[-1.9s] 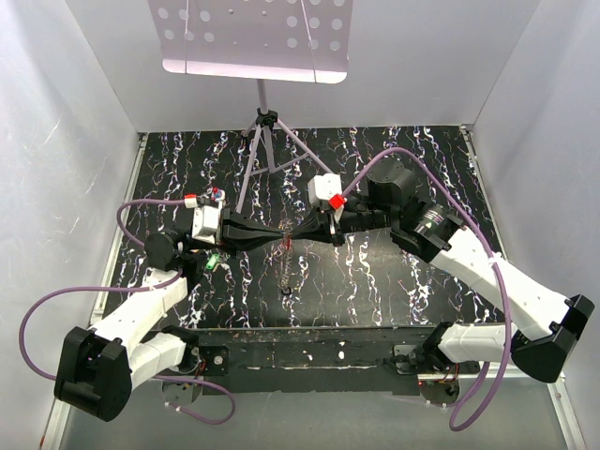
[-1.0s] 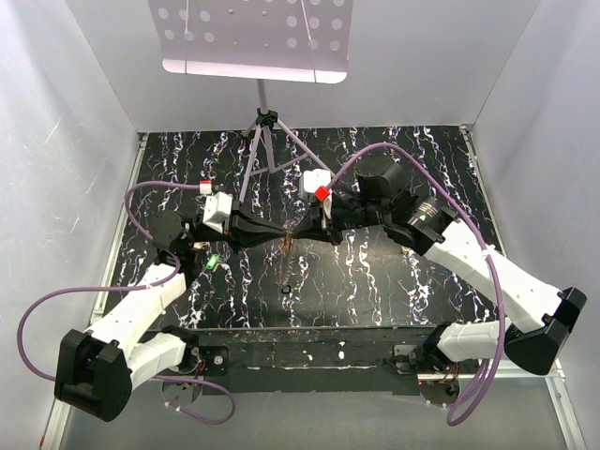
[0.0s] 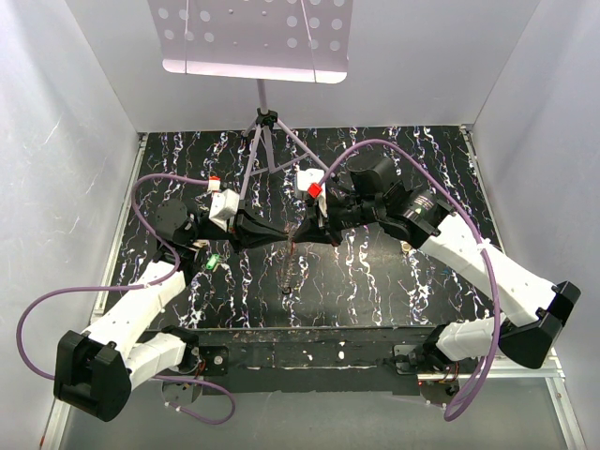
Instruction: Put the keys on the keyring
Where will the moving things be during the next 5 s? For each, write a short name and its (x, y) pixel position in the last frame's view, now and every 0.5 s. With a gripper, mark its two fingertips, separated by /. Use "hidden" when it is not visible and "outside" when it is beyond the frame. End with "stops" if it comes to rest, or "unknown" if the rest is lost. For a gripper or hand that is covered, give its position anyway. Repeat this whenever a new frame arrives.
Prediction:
metal keyring with small rings and black tag: (288, 259) (289, 260) (290, 261) (291, 258) (290, 258) (290, 259) (291, 257) (292, 255) (292, 255) (292, 251) (292, 248)
key with red tag: (292, 246) (292, 246) (292, 247) (294, 245) (294, 244) (294, 243) (294, 241) (294, 241) (294, 240) (294, 236) (294, 232)
robot's left gripper: (288, 235)/(288, 237) (289, 236)/(289, 238) (290, 236)/(289, 238) (290, 233)/(290, 235) (290, 233)/(290, 235) (290, 232)/(290, 234) (291, 231)/(291, 233) (291, 231)/(291, 233) (291, 227)/(291, 229) (291, 221)/(291, 223) (288, 216)/(288, 218)
robot's right gripper: (292, 239)/(292, 239) (293, 239)/(293, 239) (293, 239)/(293, 239) (294, 236)/(294, 236) (294, 237)/(294, 237) (294, 235)/(294, 235) (294, 234)/(294, 234) (295, 235)/(295, 235) (295, 234)/(295, 234) (294, 230)/(294, 230) (294, 239)/(294, 226)

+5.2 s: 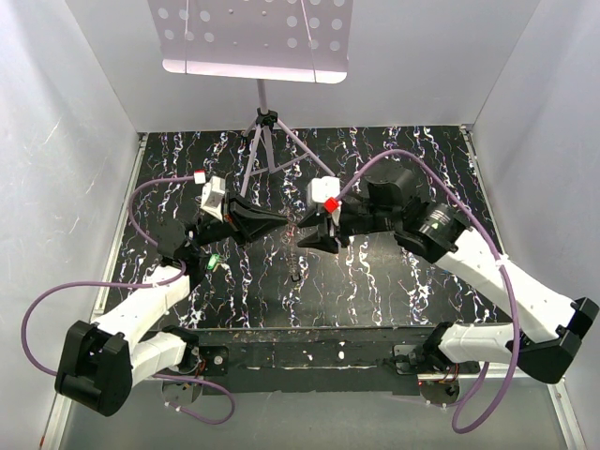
metal keyring with small rings and black tag: (292, 247) (292, 246) (294, 248) (295, 249) (293, 248) (292, 248) (292, 250) (298, 254) (316, 251) (337, 247) (334, 244)
key with red tag: (293, 231) (292, 230) (294, 231) (295, 231) (293, 231) (292, 230) (293, 231) (301, 239) (320, 238) (340, 235) (340, 234)
robot's left gripper: (287, 217)/(287, 218) (287, 218)/(287, 220) (288, 218)/(288, 219) (288, 216)/(288, 217) (288, 215)/(288, 216) (288, 215)/(288, 217) (287, 216)/(287, 217) (283, 214)/(284, 229) (280, 212)/(288, 235) (313, 220)/(320, 236) (326, 225)/(330, 236)
robot's right gripper: (297, 242)/(297, 225) (300, 232)/(299, 219) (294, 229)/(294, 215) (292, 224)/(293, 217) (290, 223)/(291, 214) (290, 221)/(291, 215) (288, 221)/(288, 221) (295, 228)/(295, 228) (330, 233)/(330, 233) (338, 228)/(338, 228) (337, 229)/(337, 229)

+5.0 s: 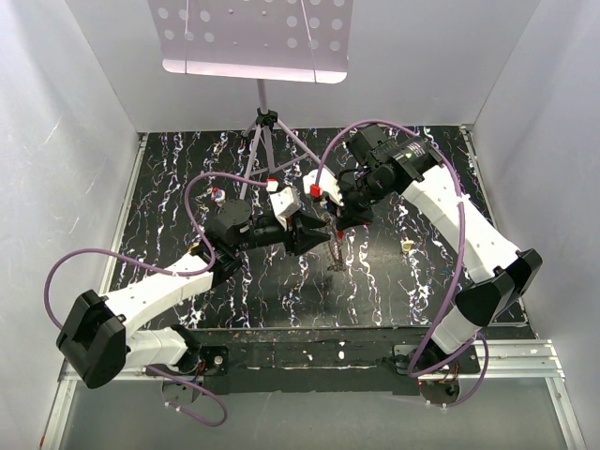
metal keyring with small rings and black tag: (334, 244) (335, 259) (334, 248) (335, 255) (326, 258) (322, 243) (324, 242) (322, 250) (315, 250) stops
key with red tag: (340, 233) (340, 234) (340, 236) (337, 237) (330, 232) (322, 221) (319, 220) (320, 226) (318, 228) stops
robot's left gripper: (326, 225)/(331, 236) (331, 227)/(334, 233) (334, 230)/(335, 231) (329, 232)/(330, 234) (318, 222)/(319, 223) (313, 208)/(313, 209) (313, 206)/(314, 207) (316, 217)/(316, 218) (312, 222)/(312, 224) stops
robot's right gripper: (337, 229)/(337, 229) (336, 229)/(336, 229) (336, 229)/(336, 229) (337, 222)/(336, 211) (341, 224)/(338, 211) (325, 216)/(327, 198) (318, 213)/(323, 193) (330, 222)/(326, 195) (329, 218)/(323, 199) (318, 220)/(315, 211) (315, 220)/(314, 218)

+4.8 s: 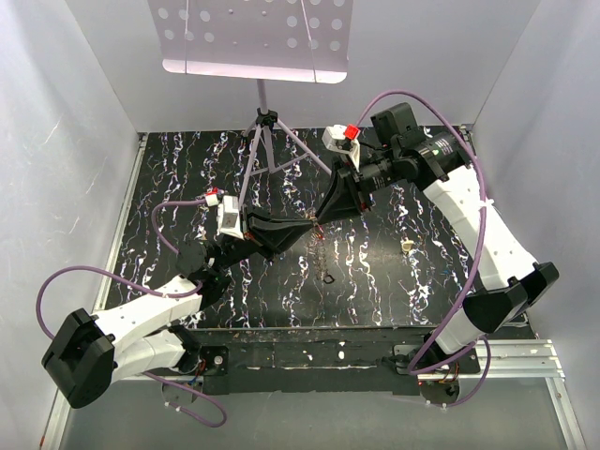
metal keyring with small rings and black tag: (318, 248) (310, 250) (321, 236) (323, 235) (321, 241) (320, 247) (322, 246) (320, 248) (311, 248) (306, 242) (306, 231)
key with red tag: (319, 231) (320, 232) (327, 226) (328, 227) (327, 230) (327, 230) (327, 230) (326, 233) (318, 226) (309, 212) (313, 209)
robot's left gripper: (312, 221)/(313, 222) (312, 219)/(312, 221) (281, 199)/(296, 229) (309, 212)/(316, 227) (316, 216)/(319, 225) (320, 219)/(322, 225) (322, 221)/(323, 225) (322, 223)/(322, 224) (311, 221)/(311, 222) (301, 202)/(301, 203) (305, 201)/(305, 202)
robot's right gripper: (316, 220)/(314, 216) (314, 219)/(314, 219) (324, 213)/(324, 213) (323, 218)/(323, 218) (321, 220)/(321, 220) (321, 221)/(321, 221) (321, 222)/(321, 222) (322, 224)/(321, 221) (328, 218)/(324, 202) (324, 210)/(320, 199) (317, 202)/(315, 196)

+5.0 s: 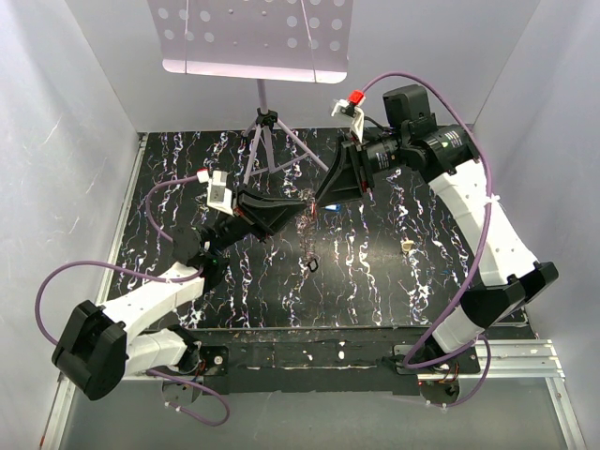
metal keyring with small rings and black tag: (307, 231) (302, 237) (304, 235) (302, 235) (303, 237) (304, 235) (302, 233) (310, 237) (315, 239) (311, 240) (311, 243)
key with red tag: (313, 209) (314, 212) (314, 214) (311, 215) (312, 219) (312, 217) (311, 218) (317, 225) stops
robot's left gripper: (305, 201)/(305, 202) (306, 201)/(306, 202) (306, 200)/(306, 201) (305, 201)/(305, 202) (305, 201)/(306, 203) (306, 201)/(306, 202) (306, 200)/(306, 202) (290, 198)/(295, 214) (298, 201)/(304, 217) (305, 212)/(309, 221) (311, 215)/(314, 220)
robot's right gripper: (316, 202)/(314, 196) (314, 197)/(314, 197) (312, 204)/(312, 204) (315, 204)/(313, 196) (309, 207)/(307, 200) (307, 204)/(306, 201) (306, 203)/(306, 203) (310, 211)/(310, 211) (314, 215)/(314, 215) stops

